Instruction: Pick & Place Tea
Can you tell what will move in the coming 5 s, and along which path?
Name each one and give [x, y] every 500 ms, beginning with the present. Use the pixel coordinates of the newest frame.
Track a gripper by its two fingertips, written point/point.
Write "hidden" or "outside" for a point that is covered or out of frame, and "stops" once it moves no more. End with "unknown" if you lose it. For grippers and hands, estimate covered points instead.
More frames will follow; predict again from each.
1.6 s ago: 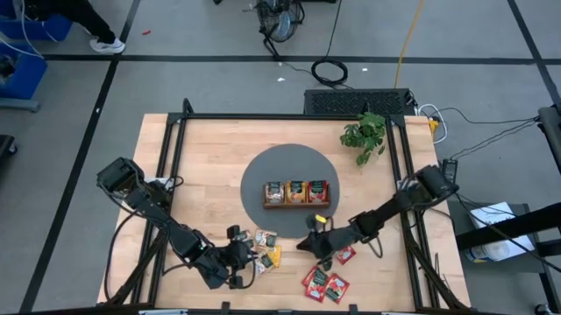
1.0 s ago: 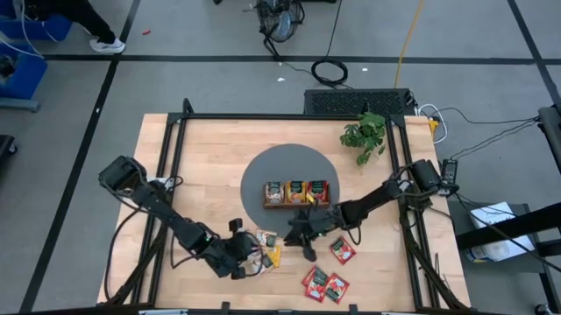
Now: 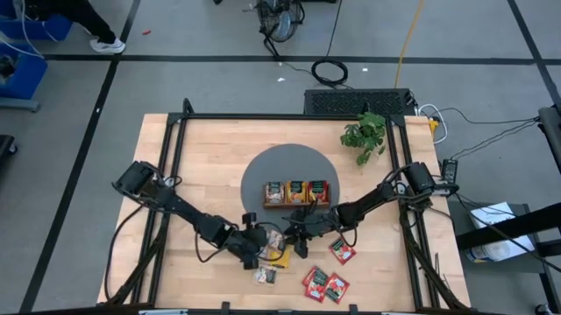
white tea packet: [273, 240] [277, 241] [280, 243] [284, 244] [279, 245] [280, 244] [282, 242] [288, 238] stops
robot's left gripper: [263, 240]/[263, 243] [265, 241]/[265, 244] [264, 244]/[264, 248] [277, 239]/[277, 243] [278, 230]/[279, 245] [286, 226]/[287, 242] [284, 231]/[284, 245] [285, 235]/[285, 237] [284, 239]/[284, 241] [283, 245]/[283, 247] [285, 241]/[285, 244]
robot's right gripper: [281, 241]/[283, 234] [283, 242]/[283, 240] [284, 249]/[284, 249] [297, 240]/[297, 240] [298, 236]/[298, 236] [295, 234]/[295, 234] [292, 234]/[292, 234] [292, 234]/[292, 234] [291, 237]/[291, 236] [312, 248]/[311, 240] [320, 238]/[319, 232]

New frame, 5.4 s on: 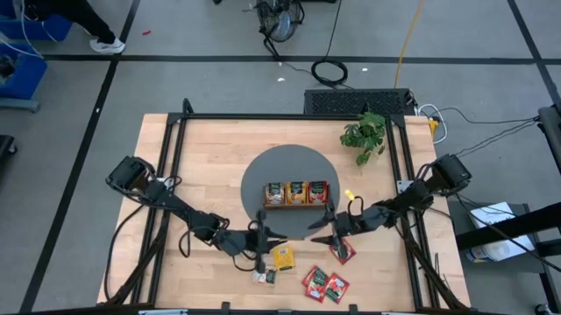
white tea packet: [291, 239] [292, 234] [293, 231] [295, 231] [295, 228] [289, 220] [282, 212] [277, 205] [273, 200] stops
robot's left gripper: [289, 238]/[289, 240] [291, 232]/[291, 233] [291, 232]/[291, 233] [281, 236]/[281, 249] [271, 250]/[271, 264] [269, 248]/[270, 262] [266, 254]/[266, 269] [255, 266]/[255, 281] [240, 275]/[239, 291] stops
robot's right gripper: [310, 239]/[307, 228] [303, 237]/[301, 226] [299, 227]/[299, 227] [300, 229]/[300, 229] [300, 228]/[300, 228] [296, 222]/[296, 222] [294, 198]/[294, 198] [282, 193]/[282, 193] [276, 182]/[276, 182] [279, 183]/[279, 183] [274, 191]/[274, 191]

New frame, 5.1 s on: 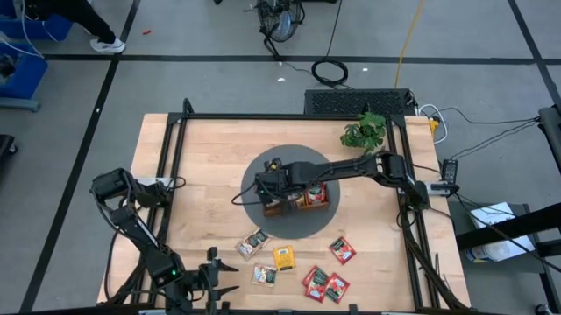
robot's left gripper: [240, 272]/[240, 288] [241, 271]/[241, 287] [241, 271]/[241, 287] [251, 256]/[253, 271] [275, 232]/[277, 237] [276, 212]/[277, 212] [274, 215]/[274, 216] [271, 204]/[271, 205] [272, 195]/[272, 195] [275, 215]/[276, 217] [256, 225]/[257, 226]
robot's right gripper: [275, 186]/[275, 186] [274, 198]/[273, 197] [270, 204]/[267, 198] [291, 201]/[289, 195] [325, 196]/[325, 196] [331, 193]/[331, 193] [332, 193]/[332, 193] [332, 193]/[332, 193] [332, 194]/[332, 194] [333, 194]/[333, 194] [339, 190]/[339, 190]

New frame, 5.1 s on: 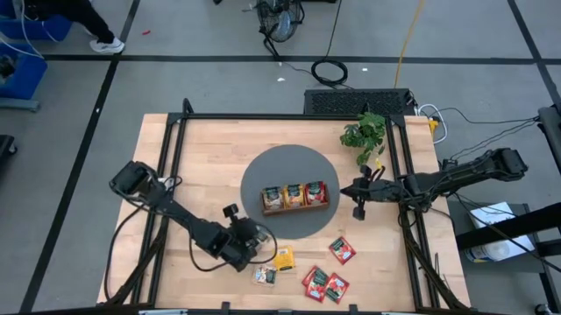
robot's left gripper: [256, 222]/[256, 224] [258, 218]/[259, 219] [261, 210]/[262, 211] [262, 202]/[263, 204] [253, 202]/[254, 204] [260, 240]/[260, 241] [272, 262]/[271, 264] [284, 271]/[284, 273] [311, 292]/[311, 294] [316, 290]/[316, 292] [312, 288]/[312, 290]
robot's right gripper: [339, 190]/[339, 190] [344, 185]/[344, 185] [338, 191]/[338, 191] [332, 191]/[332, 191] [330, 189]/[330, 189] [333, 194]/[333, 194] [336, 220]/[336, 220] [334, 226]/[334, 226] [337, 243]/[337, 243] [338, 259]/[338, 259] [329, 269]/[329, 269]

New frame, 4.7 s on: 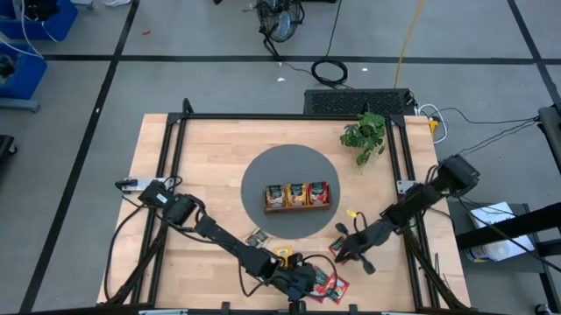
red tea packet: [317, 286] [319, 286] [322, 275] [325, 263] [326, 260] [325, 260] [325, 260] [325, 259] [324, 262] [331, 265] [333, 260]
red tea packet: [314, 278] [316, 277] [319, 268] [322, 259] stops
robot's left gripper: [314, 289]/[314, 291] [312, 284]/[312, 286] [315, 268]/[315, 270] [316, 257]/[316, 259] [315, 254]/[315, 256] [315, 254]/[315, 256] [315, 254]/[315, 256] [315, 255]/[316, 256] [314, 269]/[314, 271] [325, 258]/[326, 270] [329, 244]/[331, 264]
robot's right gripper: [333, 264]/[333, 264] [328, 267]/[328, 267] [327, 268]/[327, 268] [341, 285]/[341, 285] [334, 273]/[332, 271] [331, 268]/[327, 260] [327, 263]/[325, 260] [326, 260]/[326, 260] [329, 263]/[329, 263] [342, 267]/[342, 267] [341, 260]/[341, 260]

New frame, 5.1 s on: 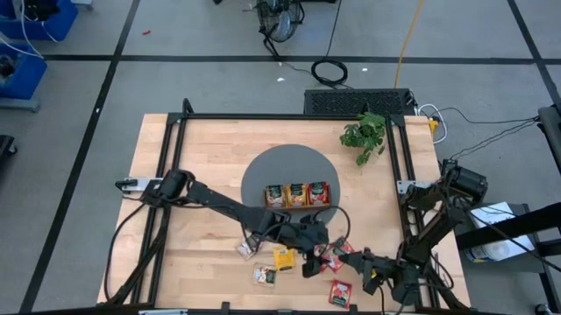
red tea packet: [332, 259] [329, 260] [326, 261] [325, 258] [324, 255] [320, 253] [316, 251] [311, 249] [312, 244] [313, 238] [313, 195]
robot's left gripper: [330, 242]/[331, 262] [327, 234]/[330, 252] [328, 250]/[328, 251] [323, 252]/[323, 252] [307, 242]/[307, 242] [305, 249]/[305, 249] [306, 255]/[306, 255] [309, 249]/[309, 249] [309, 251]/[309, 252] [294, 264]/[295, 272] [281, 300]/[281, 301]
robot's right gripper: [340, 259]/[340, 259] [334, 258]/[334, 258] [330, 257]/[330, 257] [329, 265]/[329, 265] [332, 261]/[332, 256] [320, 257]/[319, 249] [314, 254]/[313, 246] [313, 255]/[311, 248] [311, 249]/[311, 249] [315, 235]/[315, 235] [317, 195]/[317, 195]

